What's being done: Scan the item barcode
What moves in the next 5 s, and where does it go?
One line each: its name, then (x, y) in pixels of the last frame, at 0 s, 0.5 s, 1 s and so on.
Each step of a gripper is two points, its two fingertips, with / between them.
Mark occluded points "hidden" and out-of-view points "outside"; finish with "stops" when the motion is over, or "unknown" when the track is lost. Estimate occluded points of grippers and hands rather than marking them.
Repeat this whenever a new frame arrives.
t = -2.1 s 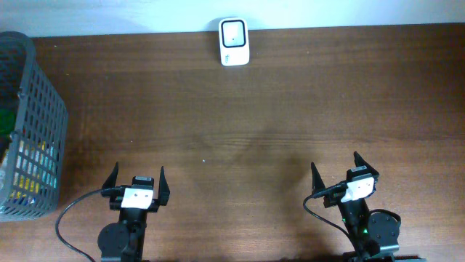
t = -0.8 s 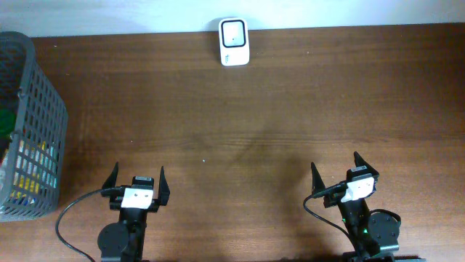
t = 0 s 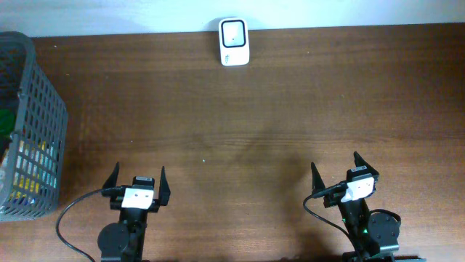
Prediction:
robot's left gripper: (120, 164)/(161, 168) (135, 163)/(174, 174) (130, 135)/(172, 150) (132, 111)/(173, 126) (96, 84)/(144, 89) outside outside outside/(7, 158) outside/(22, 162) outside/(13, 166) outside

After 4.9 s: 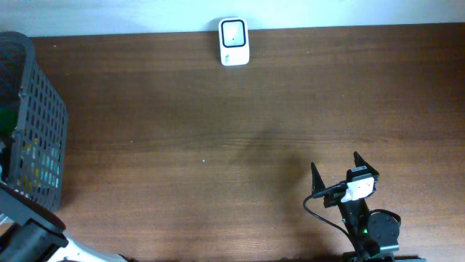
white tube with gold cap: (10, 164) hidden hidden (74, 94) (208, 98) (262, 137) (274, 146) (279, 150) stops
robot's left gripper: outside/(3, 167) outside outside (81, 56)/(87, 56) (217, 97)/(221, 96) (267, 136)/(270, 136) (251, 137)/(283, 136) (163, 47)/(201, 41) outside outside/(1, 84) outside/(2, 108)

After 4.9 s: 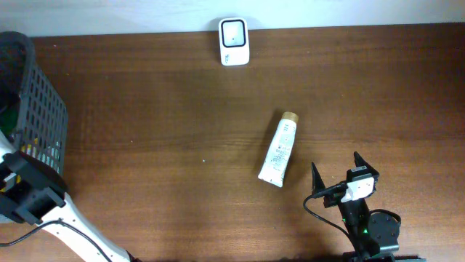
robot's left gripper: outside/(4, 106) outside/(10, 104) outside/(17, 100) outside/(14, 106) outside/(15, 110) (1, 135)/(20, 119) (0, 135)/(19, 118) outside/(13, 107) outside/(7, 107) outside/(5, 106) outside

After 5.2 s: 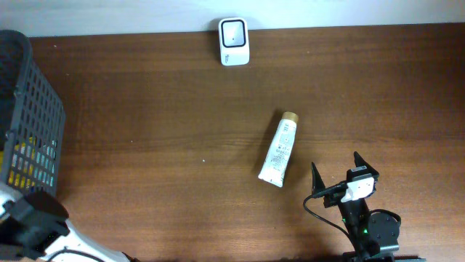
jar with green lid: hidden (89, 50) (167, 76) (217, 117) (228, 134) stops
robot's left gripper: outside (27, 47)/(53, 35) (153, 71)/(180, 74) (205, 106)/(226, 109) (216, 125)/(236, 128) (217, 131)/(238, 136) (214, 122)/(246, 129) (154, 60)/(197, 61) outside/(19, 59) outside outside

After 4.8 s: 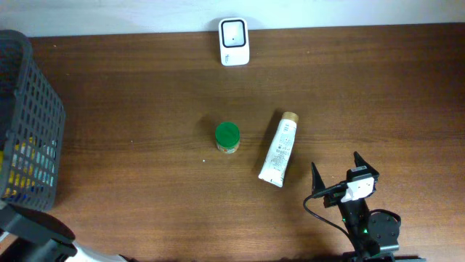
yellow and blue snack bag: (15, 170) (15, 170) (15, 170) (15, 170) (9, 173) hidden hidden (130, 114) (176, 136) (182, 143) (182, 143)
robot's left gripper: outside outside/(12, 134) (6, 165)/(33, 144) (22, 161)/(22, 161) (13, 155)/(13, 155) outside outside (150, 102)/(150, 102) (164, 116)/(175, 115) (160, 100)/(180, 97) (3, 84)/(39, 58)

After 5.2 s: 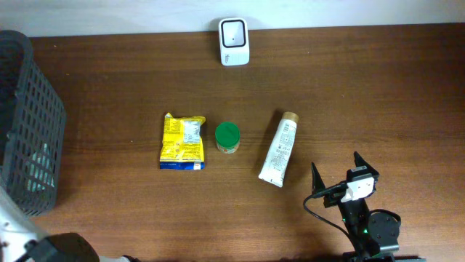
jar with green lid: (227, 138) (227, 138) (227, 138) (227, 138) (227, 138) (227, 138) (227, 138) (227, 138) (227, 138) (241, 140) (248, 142)
light teal packet: (40, 169) (40, 169) (40, 169) (38, 169) (25, 159) (1, 132) (75, 115) (160, 134) (201, 130) (219, 133) (225, 140)
robot's left gripper: outside outside/(3, 144) (24, 177)/(39, 158) (34, 164)/(35, 163) outside outside (81, 104)/(82, 103) (167, 123)/(168, 122) (204, 120)/(205, 120) (220, 123)/(221, 123) (214, 126)/(236, 122)

